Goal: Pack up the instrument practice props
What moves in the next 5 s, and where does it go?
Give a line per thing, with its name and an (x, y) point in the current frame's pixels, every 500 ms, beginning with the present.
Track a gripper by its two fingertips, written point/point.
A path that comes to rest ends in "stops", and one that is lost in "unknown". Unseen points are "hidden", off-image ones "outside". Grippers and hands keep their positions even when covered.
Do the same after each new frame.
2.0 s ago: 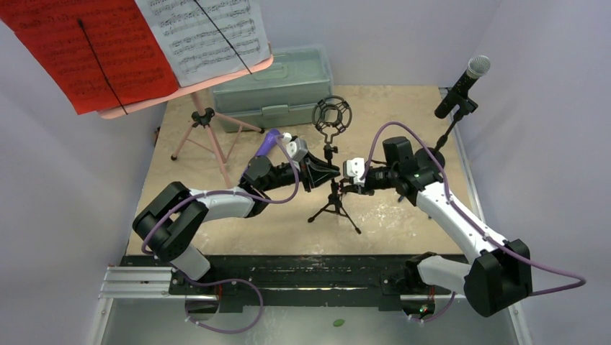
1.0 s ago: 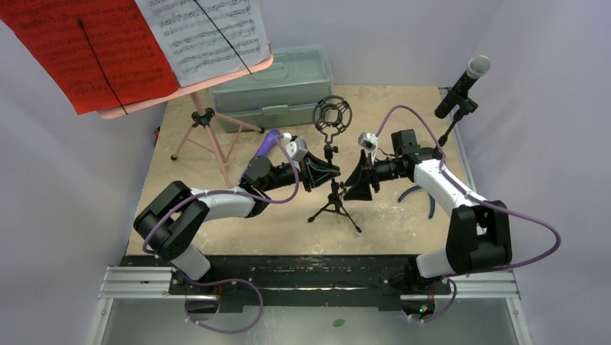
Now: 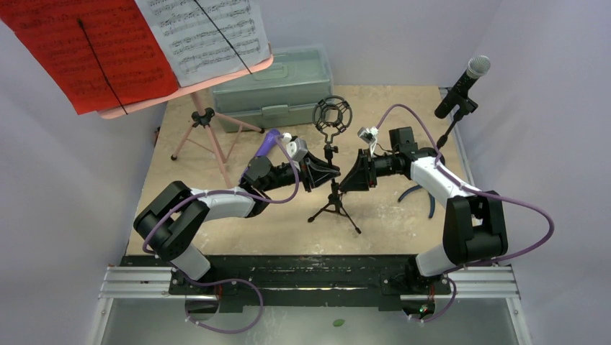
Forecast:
black tripod stand with shock mount: (333, 164) (334, 167) (333, 166) (339, 172) (341, 180) (340, 184) (340, 185) (341, 182) (346, 148) (354, 114) (355, 97)
robot's left gripper: (339, 170)/(340, 172) (341, 172)/(341, 174) (340, 171)/(341, 174) (345, 178)/(346, 181) (339, 182)/(342, 194) (331, 183)/(337, 202) (337, 187)/(341, 202) (342, 190)/(343, 193) (352, 154)/(354, 156) (360, 118)/(363, 121) (362, 97)/(364, 99)
robot's right gripper: (340, 188)/(340, 185) (342, 190)/(342, 188) (343, 193)/(342, 178) (362, 196)/(365, 170) (363, 201)/(365, 176) (364, 203)/(366, 177) (364, 206)/(365, 181) (365, 208)/(365, 183) (366, 191)/(372, 167) (370, 174)/(383, 154) (369, 171)/(384, 152)

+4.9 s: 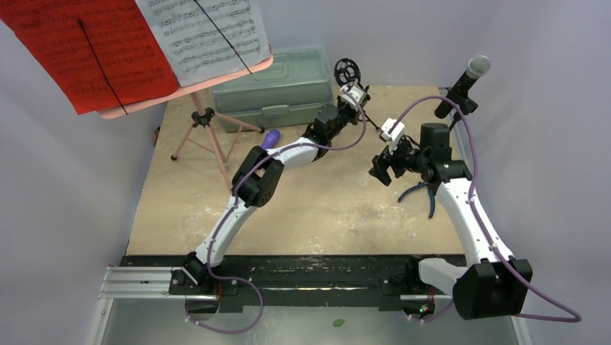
robot's left gripper: (362, 99)/(365, 101) (354, 92)/(361, 97) (340, 112)/(355, 123) (327, 130)/(343, 142) (299, 159)/(319, 174) (293, 177)/(312, 190) (297, 179)/(314, 194) stops
robot's right gripper: (369, 171)/(384, 152) (370, 168)/(385, 149) (369, 169)/(384, 149) (368, 177)/(380, 155) (388, 172)/(404, 152) (420, 149)/(446, 135) (446, 121)/(478, 115) (450, 114)/(483, 108) (456, 101)/(480, 94) (457, 105)/(472, 100) (454, 105)/(467, 100)

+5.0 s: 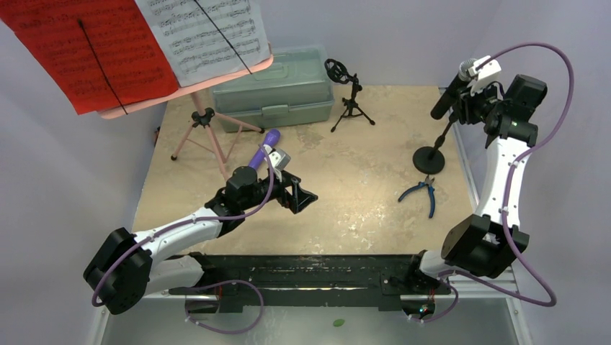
black microphone with silver head: (456, 90) (428, 98) (375, 115) (361, 130) (375, 127) (390, 125) (398, 125) stops
black round-base microphone stand: (442, 137) (418, 150) (384, 164) (380, 169) (386, 168) (391, 167) stops
robot's left gripper: (301, 180)/(317, 196) (302, 181)/(318, 197) (305, 176)/(319, 194) (309, 170)/(323, 190) (322, 163)/(336, 185) (332, 156)/(345, 178) (344, 151)/(355, 175) (362, 140)/(370, 166) (378, 135)/(383, 160) (387, 134)/(391, 156) (392, 142)/(394, 150)
robot's right gripper: (454, 106)/(466, 101) (431, 113)/(441, 107) (383, 126)/(389, 117) (369, 144)/(372, 132) (390, 134)/(396, 124) (394, 141)/(401, 129) (394, 159)/(408, 139) (401, 169)/(417, 149) (395, 180)/(410, 159) (405, 162)/(422, 138) (407, 156)/(425, 132)

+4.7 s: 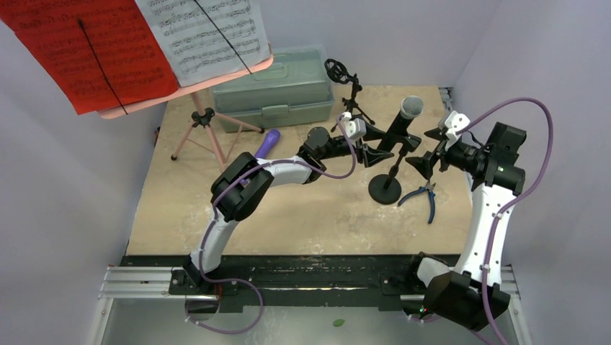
black microphone with silver head: (400, 125) (398, 123) (396, 122) (386, 121) (362, 125) (341, 145) (321, 156) (303, 156) (290, 150) (285, 147) (283, 145)
robot's left gripper: (391, 137)/(394, 154) (390, 141)/(392, 150) (389, 141)/(391, 150) (383, 142)/(387, 151) (359, 142)/(364, 150) (328, 167)/(335, 175) (305, 179)/(313, 185) (288, 178)/(297, 183) (276, 175)/(285, 178) (273, 170)/(282, 174) (271, 170)/(280, 173)
robot's right gripper: (406, 158)/(425, 133) (409, 152)/(427, 129) (402, 150)/(413, 134) (407, 142)/(410, 138) (399, 154)/(415, 131) (395, 166)/(413, 145) stops

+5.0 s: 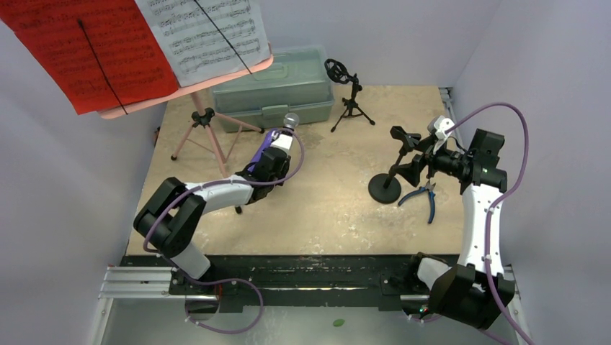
robot's left gripper: (271, 168)/(280, 171) (270, 167)/(279, 170) (265, 166)/(276, 170) (259, 164)/(280, 171) (271, 165)/(296, 174) (295, 178)/(312, 192) stops
robot's right gripper: (394, 167)/(411, 146) (394, 167)/(411, 146) (394, 167)/(411, 146) (394, 167)/(411, 146) (394, 170)/(411, 149) (392, 186)/(406, 163) (391, 190)/(406, 167) (395, 187)/(411, 163) (393, 181)/(408, 157) (391, 174)/(405, 149) (387, 166)/(391, 155)

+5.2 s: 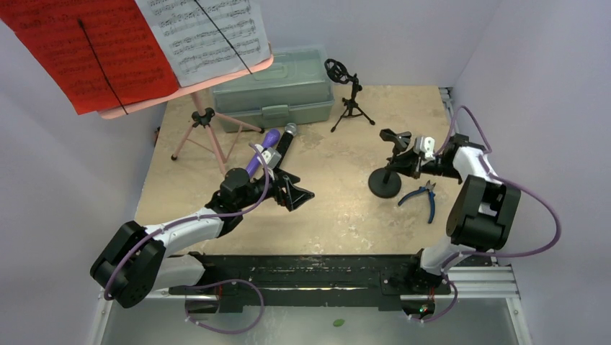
black round-base microphone stand: (390, 165) (352, 181) (339, 186) (339, 186) (339, 186) (339, 182) (336, 171) (334, 167) (337, 157) (339, 157) (333, 176)
robot's left gripper: (300, 179)/(313, 193) (304, 181)/(317, 197) (312, 178)/(325, 201) (322, 172)/(333, 199) (338, 173)/(345, 198) (345, 184)/(346, 188) (344, 171)/(346, 175) (341, 167)/(344, 170) (340, 160)/(345, 158) (323, 171)/(344, 177) (322, 176)/(335, 197)
robot's right gripper: (385, 164)/(386, 162) (348, 185)/(347, 180) (339, 195)/(333, 179) (359, 188)/(360, 161) (359, 197)/(359, 170) (354, 202)/(352, 176) (344, 203)/(341, 181) (339, 185)/(339, 183) (344, 173)/(346, 170) (344, 172)/(345, 170) (341, 192)/(340, 189)

